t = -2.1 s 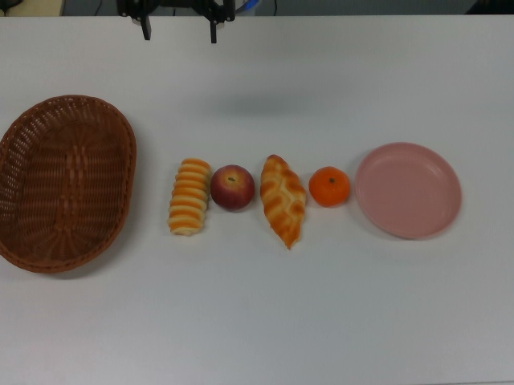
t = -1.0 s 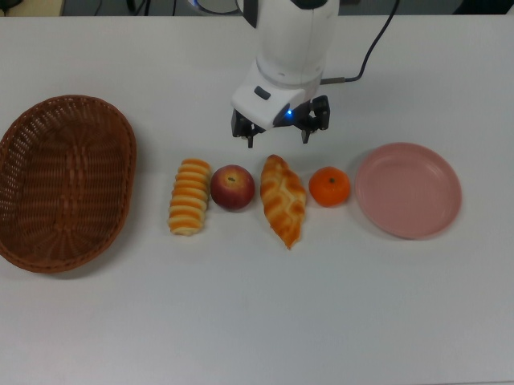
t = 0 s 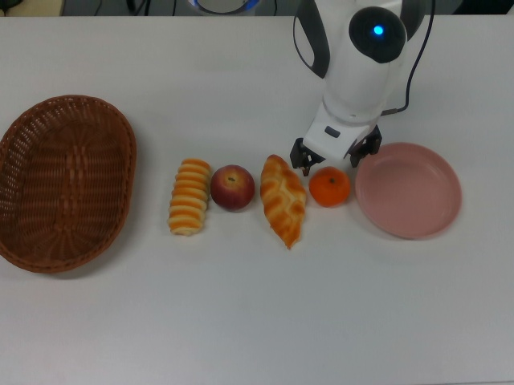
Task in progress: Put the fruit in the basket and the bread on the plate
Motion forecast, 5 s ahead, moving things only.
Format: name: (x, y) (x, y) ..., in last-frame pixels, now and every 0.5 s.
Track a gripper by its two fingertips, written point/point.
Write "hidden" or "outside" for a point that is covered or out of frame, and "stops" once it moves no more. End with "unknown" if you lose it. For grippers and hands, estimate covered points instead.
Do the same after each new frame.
orange tangerine: (329, 186) (330, 187) (330, 188) (328, 189) (319, 187) (250, 171) (80, 164) (64, 170) (60, 173) stops
gripper: (307, 172)/(353, 163) (315, 177)/(356, 168) (312, 179)/(351, 171) (309, 183)/(343, 176) (308, 183)/(344, 176) (229, 164)/(272, 165) (42, 151)/(86, 155) (42, 160)/(82, 158) (42, 161)/(94, 158) (116, 177)/(167, 174) (163, 184)/(212, 179)

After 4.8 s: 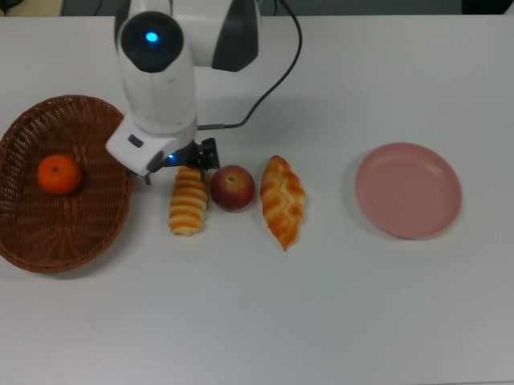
ridged bread roll: (190, 197) (190, 197) (190, 197) (196, 195) (278, 171) (377, 158) (427, 166) (431, 178) (427, 181) stops
red apple: (232, 188) (239, 186) (246, 184) stops
gripper: (150, 181)/(200, 177) (165, 187)/(212, 182) (176, 188)/(209, 184) (186, 186)/(196, 185) (265, 154)/(273, 153) (372, 141)/(380, 139) (429, 157)/(437, 154) (419, 162)/(446, 151) (387, 153)/(431, 141) (275, 140)/(323, 139) (242, 173)/(288, 168)

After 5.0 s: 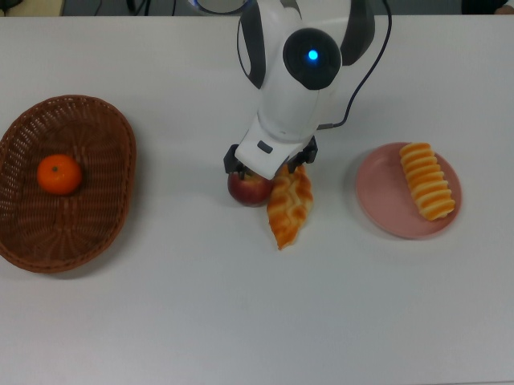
red apple: (250, 183) (244, 190) (241, 194) (231, 195) (181, 192) (83, 182) (65, 199) (77, 203) stops
gripper: (242, 175)/(288, 169) (223, 179)/(270, 175) (213, 179)/(259, 176) (218, 185)/(256, 182) (178, 183)/(222, 184) (59, 161)/(104, 168) (49, 185)/(92, 193) (52, 186)/(105, 194) (212, 186)/(264, 185) (261, 188)/(309, 186) (270, 188)/(315, 186)

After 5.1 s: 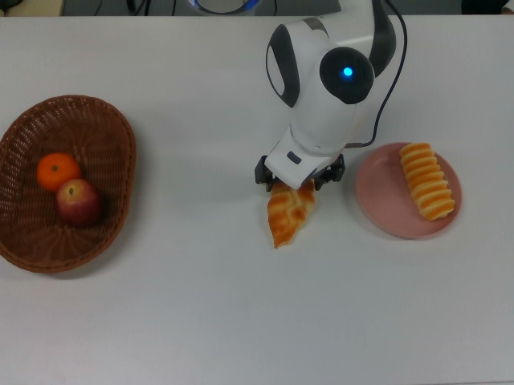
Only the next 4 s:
pointed braided bread: (291, 202) (291, 202) (290, 200) (311, 196) (365, 186) (383, 185) stops
gripper: (270, 188)/(315, 187) (278, 184)/(320, 190) (284, 186)/(308, 190) (304, 182)/(315, 183) (357, 169)/(367, 166) (370, 171)/(393, 162) (368, 165)/(419, 155) (269, 97)/(325, 98) (190, 30)/(249, 38)

